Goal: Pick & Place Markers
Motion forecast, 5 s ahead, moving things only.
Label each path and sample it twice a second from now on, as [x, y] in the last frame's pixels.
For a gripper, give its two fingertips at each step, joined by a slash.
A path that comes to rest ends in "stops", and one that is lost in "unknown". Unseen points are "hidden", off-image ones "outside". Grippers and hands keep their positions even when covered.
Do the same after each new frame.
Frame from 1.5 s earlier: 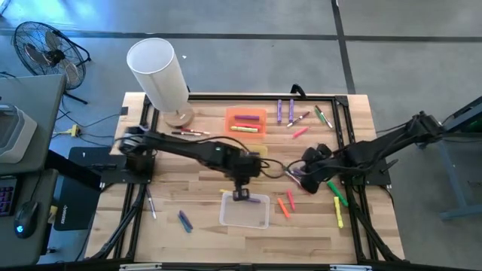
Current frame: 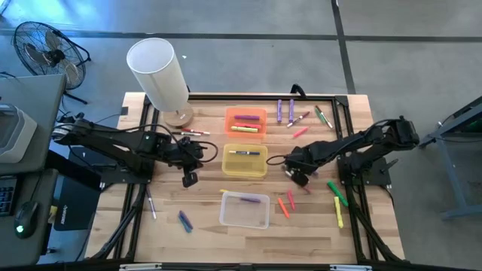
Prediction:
purple marker: hidden [304, 169] [303, 169] [304, 165] [301, 169] [306, 168] hidden hidden hidden [244, 120] [245, 121]
robot's left gripper: [203, 165]/[203, 165] [192, 157]/[192, 157] [192, 161]/[192, 161] [192, 161]/[192, 161] [192, 162]/[192, 162] [193, 161]/[193, 161] [194, 160]/[194, 160] [195, 159]/[195, 159] [195, 159]/[195, 159] [194, 150]/[195, 153] [194, 145]/[196, 149]
robot's right gripper: [306, 168]/[307, 166] [304, 168]/[305, 166] [289, 146]/[289, 146] [268, 129]/[268, 129] [296, 143]/[296, 143] [302, 164]/[304, 160] [308, 168]/[310, 165] [298, 156]/[299, 154] [257, 116]/[258, 113] [246, 122]/[248, 116] [258, 126]/[260, 122]

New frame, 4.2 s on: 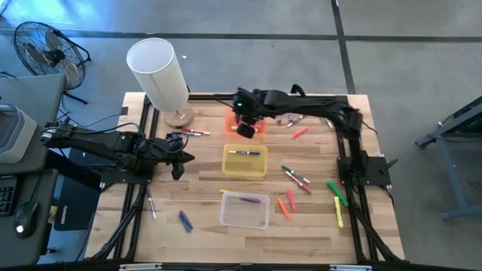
red and white pen: [196, 132] [196, 132] [196, 132] [196, 132] [196, 133] [196, 134] [196, 135] [214, 144] [227, 150] hidden [249, 167]
black and white pen: [186, 134] [186, 134] [186, 134] [186, 134] [180, 145] [172, 160] [163, 174] [158, 176] [154, 177] stops
robot's left gripper: [195, 157]/[195, 157] [193, 146]/[195, 151] [194, 142]/[196, 147] [204, 135]/[205, 140] [207, 134]/[206, 139] [206, 136]/[206, 140] [204, 141]/[204, 141] [210, 139]/[210, 140] [246, 150]/[246, 151] [252, 153]/[254, 158] [250, 163]/[251, 166]
robot's right gripper: [245, 117]/[246, 115] [250, 121]/[253, 116] [262, 134]/[264, 131] [274, 172]/[274, 171] [283, 189]/[283, 189] [285, 191]/[285, 191] [292, 186]/[292, 186] [298, 186]/[298, 186] [304, 183]/[304, 183] [306, 188]/[306, 188] [307, 190]/[307, 190]

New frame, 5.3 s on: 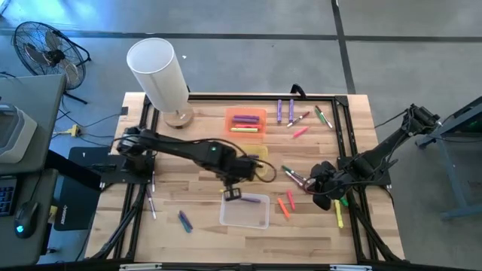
pink marker: [291, 200] [291, 200] [291, 200] hidden hidden hidden hidden hidden [258, 205] [256, 212] [255, 214]
robot's left gripper: [236, 176]/[236, 177] [204, 175]/[204, 175] [193, 173]/[193, 173] [191, 176]/[191, 176] [190, 176]/[190, 177] [190, 177]/[190, 177] [191, 177]/[191, 177] [195, 177]/[195, 177] [195, 177]/[195, 177] [198, 175]/[198, 176] [208, 188]/[208, 193]
robot's right gripper: [307, 191]/[307, 191] [305, 190]/[305, 190] [299, 195]/[299, 195] [288, 202]/[288, 202] [287, 198]/[290, 196] [290, 204]/[295, 203] [289, 198]/[290, 198] [258, 198]/[259, 197] [257, 208]/[258, 207] [260, 210]/[260, 208] [284, 215]/[284, 214]

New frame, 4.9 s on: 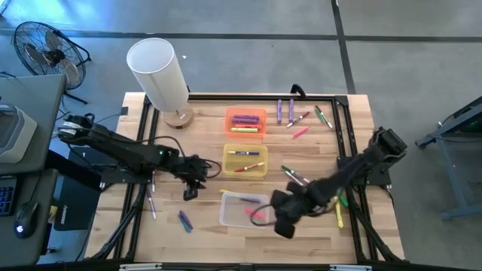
thin yellow marker: [230, 192] [230, 192] [230, 192] [230, 192] [230, 192] [230, 192] [230, 191] [223, 192] [210, 194] [206, 194] hidden
robot's left gripper: [206, 183]/[206, 188] [207, 181]/[207, 186] [212, 182]/[211, 193] [221, 187]/[219, 198] [225, 188]/[222, 197] [225, 187]/[224, 193] [224, 187]/[224, 189] [217, 195]/[217, 196] [195, 193]/[195, 194] [212, 197]/[212, 199] [233, 209]/[233, 212]
robot's right gripper: [279, 214]/[279, 214] [290, 209]/[290, 209] [286, 195]/[286, 195] [284, 190]/[284, 190] [283, 190]/[283, 190] [282, 190]/[282, 190] [281, 191]/[281, 191] [281, 191]/[281, 191] [281, 192]/[281, 192] [279, 193]/[279, 193] [282, 199]/[282, 199]

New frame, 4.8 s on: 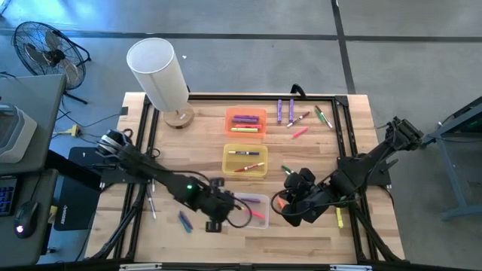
orange marker: [284, 209] [284, 209] [284, 209] [284, 209] hidden hidden [279, 199] hidden hidden [255, 209] [255, 210]
robot's left gripper: [227, 207]/[227, 209] [236, 208]/[235, 213] [226, 196]/[226, 197] [203, 174]/[203, 175] [195, 171]/[195, 172] [192, 170]/[192, 170] [192, 164]/[192, 164] [193, 160]/[193, 160] [193, 161]/[193, 161] [195, 161]/[195, 161] [201, 159]/[201, 159]
robot's right gripper: [281, 197]/[281, 197] [283, 201]/[283, 201] [282, 200]/[282, 200] [296, 196]/[296, 196] [286, 207]/[288, 205] [286, 213]/[290, 210] [294, 210]/[295, 210] [260, 202]/[261, 201] [259, 211]/[261, 206] [271, 205]/[271, 205] [315, 205]/[315, 205]

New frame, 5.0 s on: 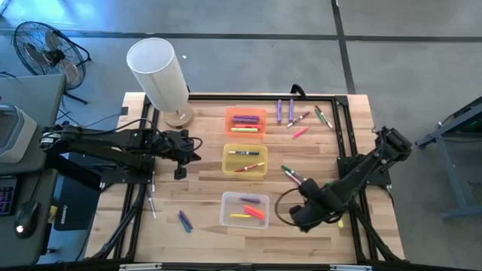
yellow highlighter: [338, 212] [338, 213] [335, 214] [318, 206] [282, 146] [264, 131] [250, 119] [253, 122] stops
robot's left gripper: [201, 159]/[201, 159] [202, 158]/[202, 158] [202, 156]/[202, 156] [202, 155]/[202, 155] [202, 153]/[202, 153] [202, 153]/[202, 153] [201, 159]/[201, 159] [200, 159]/[200, 164] [207, 143]/[211, 149] [197, 165]/[204, 169] [171, 201]/[179, 202]
robot's right gripper: [315, 205]/[315, 205] [337, 206]/[339, 206] [334, 210]/[338, 209] [313, 210]/[315, 209] [273, 136]/[275, 135] [244, 106]/[245, 104] [243, 121]/[245, 116] [252, 123]/[254, 119] [294, 146]/[294, 146] [307, 159]/[307, 158] [301, 157]/[301, 157]

